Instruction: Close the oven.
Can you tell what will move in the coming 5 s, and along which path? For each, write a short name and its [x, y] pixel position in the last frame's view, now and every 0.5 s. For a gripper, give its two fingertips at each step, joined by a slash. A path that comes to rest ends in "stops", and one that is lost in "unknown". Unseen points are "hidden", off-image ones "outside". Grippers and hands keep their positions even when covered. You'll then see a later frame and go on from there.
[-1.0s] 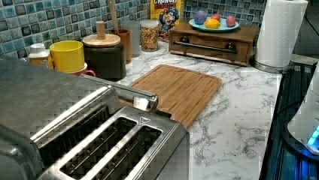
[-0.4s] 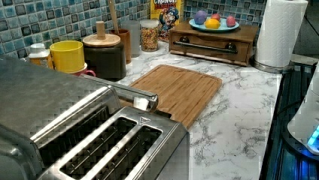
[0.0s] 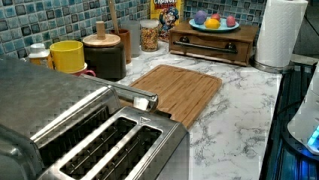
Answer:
toaster oven door with metal handle: [106, 103] [106, 103] [106, 103] [106, 103] [106, 103] [106, 103] [106, 103] [106, 103] [104, 100] [99, 94] [91, 90]
black robot gripper: outside outside [138, 74]/[142, 76] [134, 77]/[137, 79] [127, 82]/[131, 84] [122, 87]/[125, 89] [122, 93]/[126, 95] [123, 96]/[126, 97] [119, 89]/[123, 91] [111, 78]/[115, 80] [97, 69]/[101, 70]

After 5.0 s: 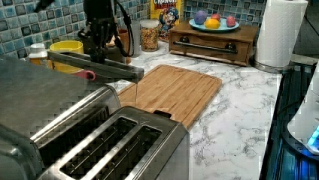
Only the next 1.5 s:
toaster oven door with metal handle: [91, 90] [81, 90] [78, 91] [77, 91]
black robot gripper: [97, 69]/[101, 70] [81, 62]/[85, 63] [77, 47]/[81, 48] [74, 25]/[78, 26]

